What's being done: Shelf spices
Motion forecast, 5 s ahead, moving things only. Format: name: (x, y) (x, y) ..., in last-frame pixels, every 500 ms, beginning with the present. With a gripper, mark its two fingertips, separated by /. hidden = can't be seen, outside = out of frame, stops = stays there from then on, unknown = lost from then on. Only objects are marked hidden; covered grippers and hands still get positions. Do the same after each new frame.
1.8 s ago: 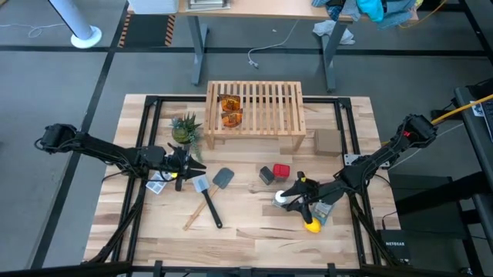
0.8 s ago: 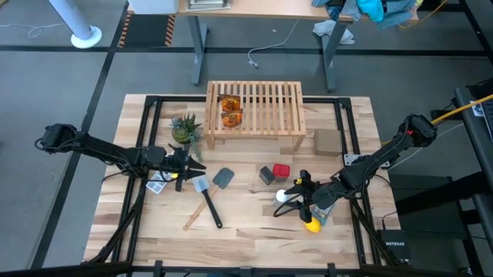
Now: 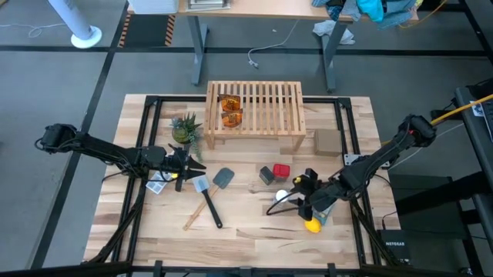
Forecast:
robot's left gripper: (206, 169)/(206, 173) (206, 169)/(206, 173) (206, 169)/(206, 173) (206, 168)/(206, 172) (207, 154)/(207, 159) (206, 145)/(206, 150) (206, 146)/(206, 151) (204, 153)/(204, 158) (196, 166)/(195, 170) (192, 162)/(191, 167) (189, 160)/(188, 165)
robot's right gripper: (289, 201)/(291, 192) (286, 207)/(288, 197) (282, 204)/(285, 194) (281, 201)/(284, 191) stops

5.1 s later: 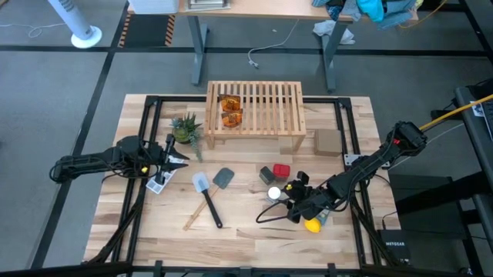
white-capped spice bottle: (273, 196) (272, 194) (270, 193) (270, 193) (270, 193) (271, 189) (272, 184) (273, 179) (272, 154) (268, 134) (263, 121)
robot's right gripper: (279, 201)/(282, 191) (278, 197)/(281, 187) (277, 194)/(281, 185) (276, 196)/(282, 184) (267, 200)/(275, 183) (265, 193)/(274, 179) (268, 188)/(273, 179) (269, 180)/(274, 172) (271, 161)/(276, 151) (266, 134)/(268, 124) (262, 121)/(263, 111)

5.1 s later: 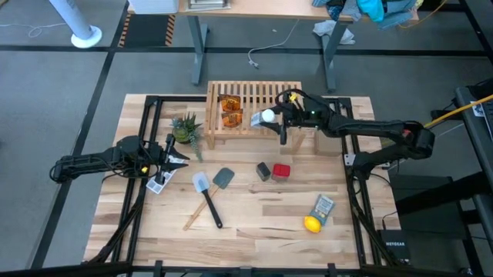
white-capped spice bottle: (262, 119) (260, 119) (264, 119) (265, 119) (268, 120) (272, 122) stops
robot's right gripper: (260, 122)/(261, 112) (256, 122)/(257, 112) (255, 123)/(258, 106) (255, 122)/(257, 105) (255, 121)/(256, 104) (267, 121)/(271, 104) (282, 124)/(286, 116) (282, 121)/(283, 119) (280, 126)/(283, 118) (279, 131)/(284, 112) (278, 134)/(282, 113)

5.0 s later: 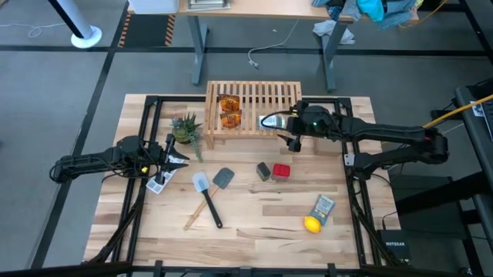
white-capped spice bottle: (272, 122) (272, 122) (271, 122) (269, 121) (263, 123) (259, 125) stops
robot's left gripper: (189, 160)/(188, 165) (190, 160)/(188, 165) (189, 160)/(188, 165) (189, 160)/(188, 165) (189, 160)/(188, 165) (189, 160)/(188, 165) (189, 160)/(188, 165) (189, 160)/(188, 165) (184, 153)/(182, 158) (182, 151)/(180, 157) (193, 158)/(192, 163)
robot's right gripper: (278, 134)/(282, 113) (278, 129)/(283, 109) (276, 130)/(282, 111) (277, 124)/(281, 116) (277, 122)/(280, 114) (277, 117)/(278, 114) (274, 129)/(275, 125) (272, 158)/(271, 154) (266, 174)/(265, 170) (258, 176)/(258, 172) (257, 176)/(256, 164)

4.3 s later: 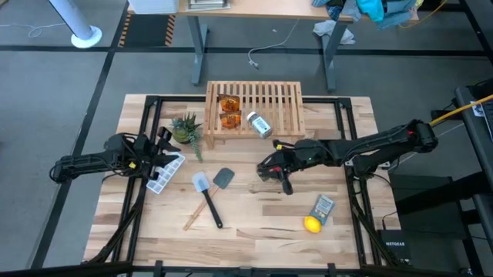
white-capped spice bottle: (259, 125) (259, 125) (259, 125) (259, 125) (259, 125) (259, 124) (258, 124) (257, 124) (262, 125) (262, 145) (260, 168)
robot's left gripper: (181, 151)/(179, 156) (189, 155)/(187, 160) (202, 161)/(202, 163) (222, 164)/(222, 164) (242, 149)/(242, 149) (257, 143)/(257, 143) (257, 139)/(257, 139) (255, 133)/(255, 133) stops
robot's right gripper: (259, 176)/(258, 172) (257, 176)/(256, 167) (257, 167)/(258, 155) (260, 150)/(264, 139) (266, 147)/(271, 137) (271, 134)/(277, 124) (275, 127)/(281, 117) (271, 131)/(277, 121) (264, 139)/(269, 129) (264, 138)/(269, 128) (257, 133)/(262, 123)

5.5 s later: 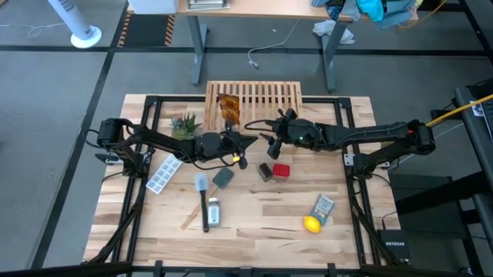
robot's left gripper: (257, 138)/(257, 138) (244, 162)/(244, 162) (216, 189)/(216, 189) (205, 202)/(205, 202) (207, 201)/(207, 201) (207, 200)/(207, 200) (208, 196)/(208, 196) stops
robot's right gripper: (261, 133)/(266, 123) (260, 158)/(260, 148) (264, 188)/(264, 176) (281, 181)/(284, 170) (296, 181)/(300, 170) (295, 175)/(300, 165) (295, 180)/(300, 167) (294, 181)/(297, 167) (290, 180)/(293, 166) (283, 186)/(286, 172) (275, 185)/(280, 172)

